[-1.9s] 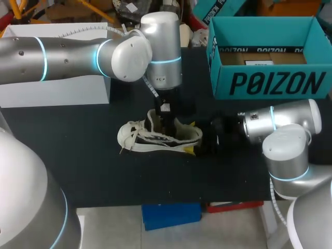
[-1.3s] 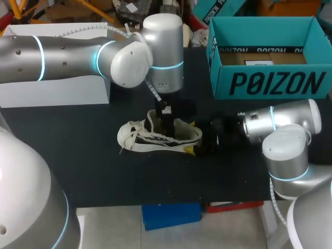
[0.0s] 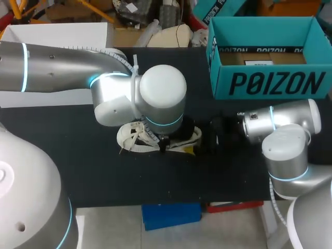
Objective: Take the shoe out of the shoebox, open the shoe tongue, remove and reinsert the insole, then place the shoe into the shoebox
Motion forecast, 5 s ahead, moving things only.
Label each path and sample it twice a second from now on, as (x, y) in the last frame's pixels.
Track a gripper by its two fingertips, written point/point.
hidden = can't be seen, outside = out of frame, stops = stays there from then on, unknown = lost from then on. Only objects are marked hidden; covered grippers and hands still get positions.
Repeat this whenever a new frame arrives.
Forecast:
blue and white insole: hidden hidden hidden hidden hidden (167, 133) (170, 133) (171, 133) (172, 132) (173, 132) (174, 128)
robot's left gripper: (166, 137)/(165, 147) (165, 136)/(164, 145) (168, 139)/(168, 141) (168, 137)/(168, 139) (169, 134)/(169, 135) (171, 130)/(171, 131) (178, 134)/(178, 136) (181, 133)/(179, 142) (191, 132)/(188, 141) (195, 134)/(194, 137) (196, 129)/(195, 132)

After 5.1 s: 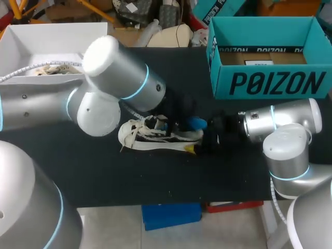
blue and white insole: (174, 127) (186, 109) (180, 108) (175, 108) (174, 117) (168, 109) (170, 98) (182, 84) (187, 78) (188, 73) (188, 72)
robot's left gripper: (195, 127)/(195, 129) (209, 104)/(208, 106) (191, 91)/(189, 93) (185, 91)/(184, 92) (184, 94)/(183, 95) (177, 80)/(176, 82) (180, 75)/(180, 76) (196, 52)/(197, 53) (197, 46)/(198, 48) (199, 43)/(200, 44) (200, 42)/(200, 43)

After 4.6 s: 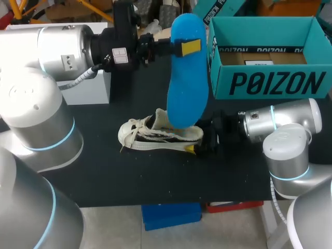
robot's right gripper: (184, 149)/(186, 131) (187, 152)/(188, 132) (193, 151)/(193, 131) (192, 148)/(189, 128) (190, 149)/(188, 129) (189, 149)/(187, 129) (185, 147)/(185, 125) (187, 148)/(188, 127) (188, 145)/(189, 124) (189, 146)/(190, 126) (189, 150)/(190, 130)

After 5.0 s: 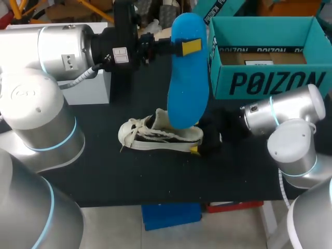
black and white canvas sneaker: (161, 134) (161, 134) (161, 134) (161, 134) (161, 134) (161, 134) (161, 133) (161, 133) (176, 121) (185, 112) (180, 111)
robot's right gripper: (189, 150)/(190, 130) (193, 149)/(194, 128) (188, 139)/(187, 119) (181, 131)/(178, 112) (174, 130)/(172, 112) (171, 129)/(169, 113) (169, 123)/(169, 120) (169, 122)/(169, 121) (181, 112)/(181, 111) (193, 105)/(193, 104) (185, 108)/(186, 107)

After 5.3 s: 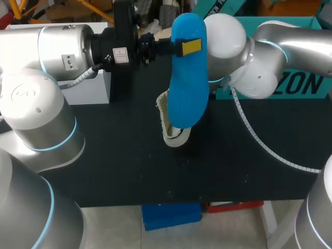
black and white canvas sneaker: (176, 110) (174, 115) (178, 118) stops
blue and white insole: (188, 72) (188, 72) (188, 72) (188, 72) (188, 72) (188, 72) (189, 72) (189, 72) (195, 78) (194, 90) (191, 105)
robot's left gripper: (200, 42)/(200, 43) (200, 42)/(200, 43) (200, 42)/(200, 43) (200, 42)/(200, 43) (200, 42)/(200, 43) (200, 42)/(200, 43) (200, 42)/(200, 43) (200, 42)/(200, 43) (207, 53)/(207, 56) (211, 75)/(211, 78) (218, 92)/(218, 95)
robot's right gripper: (184, 108)/(185, 108) (180, 113)/(181, 113) (179, 115)/(187, 114) (173, 106)/(196, 106) (183, 97)/(201, 103) (189, 89)/(201, 102) (193, 80)/(201, 97) stops

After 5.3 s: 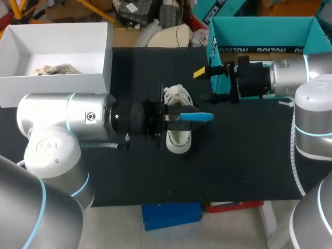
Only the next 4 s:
blue and white insole: (190, 113) (184, 122) (179, 132) (174, 137) (175, 126) (179, 112) (177, 107) stops
robot's left gripper: (207, 114)/(207, 117) (198, 126)/(198, 130) (193, 151)/(192, 154) (181, 158)/(181, 160) (181, 146)/(181, 148) (184, 131)/(184, 132) (183, 128)/(183, 130) stops
robot's right gripper: (194, 77)/(199, 97) (194, 77)/(199, 97) (194, 77)/(199, 97) (194, 77)/(199, 97) (194, 77)/(199, 97) (194, 77)/(199, 97) (194, 77)/(199, 97) (194, 85)/(197, 103) (185, 93)/(186, 102)

